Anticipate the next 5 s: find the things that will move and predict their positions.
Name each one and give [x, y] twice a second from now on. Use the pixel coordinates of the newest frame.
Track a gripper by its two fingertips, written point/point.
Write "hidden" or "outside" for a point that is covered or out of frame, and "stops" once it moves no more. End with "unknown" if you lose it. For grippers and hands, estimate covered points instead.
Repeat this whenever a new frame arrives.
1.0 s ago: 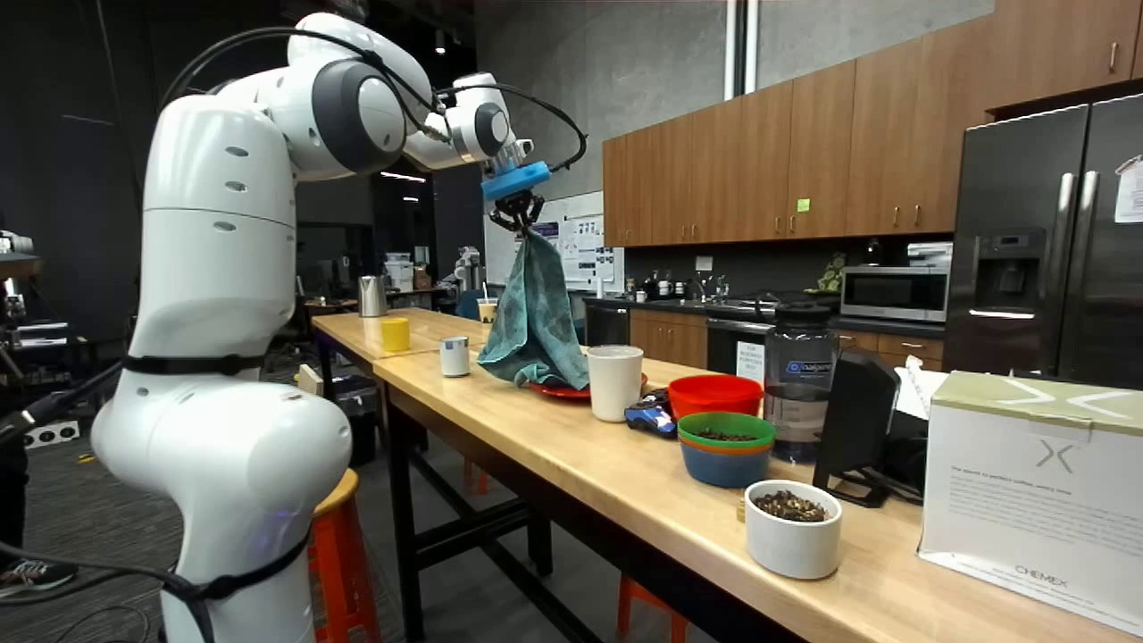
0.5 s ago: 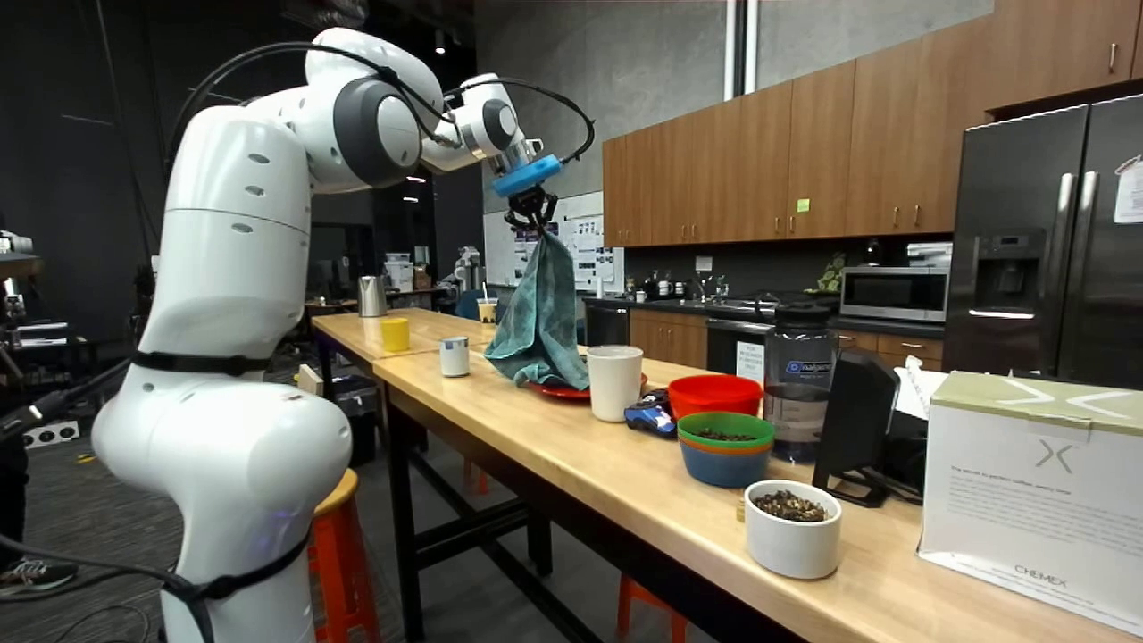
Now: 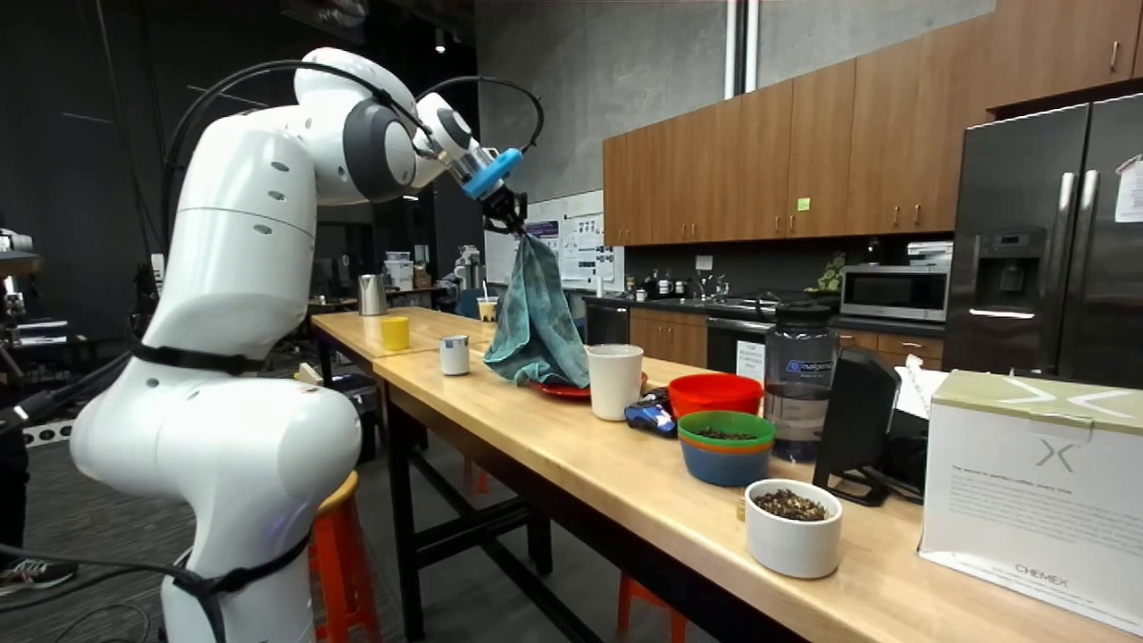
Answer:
teal towel: [534, 327] [510, 337] [501, 342] [493, 344] [477, 347] [474, 349] [472, 352] [471, 352] [480, 347] [489, 341] [508, 339]
gripper: [529, 242]/[529, 242] [489, 256]/[489, 256] [479, 266]/[479, 267] [465, 272]/[464, 272] [442, 278]/[442, 279] [440, 283]/[440, 284] [431, 289]/[430, 289] [423, 296]/[422, 296] [447, 265]/[446, 265] [513, 259]/[512, 259] [547, 265]/[546, 265]

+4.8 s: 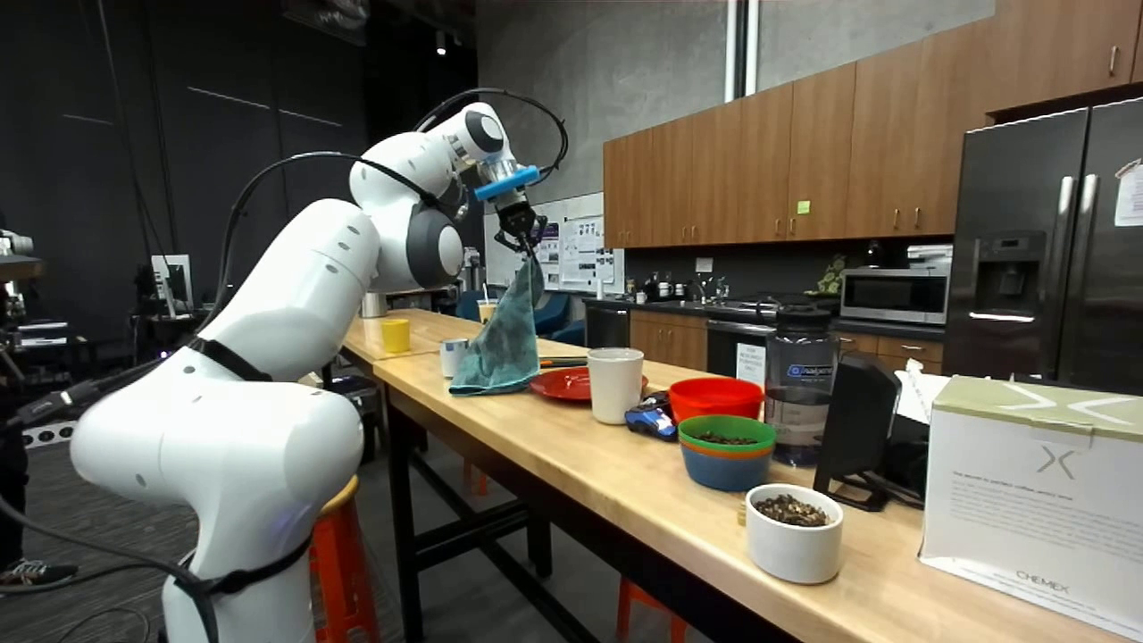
teal towel: [502, 339] [517, 340] [534, 343] [547, 345] [561, 346] [576, 348] [591, 350] [595, 366] stops
gripper: [536, 262]/[536, 262] [557, 272]/[556, 273] [583, 282]/[582, 282] [600, 286]/[599, 286] [610, 285]/[610, 285] [627, 285]/[626, 285] [646, 287]/[645, 287] stops

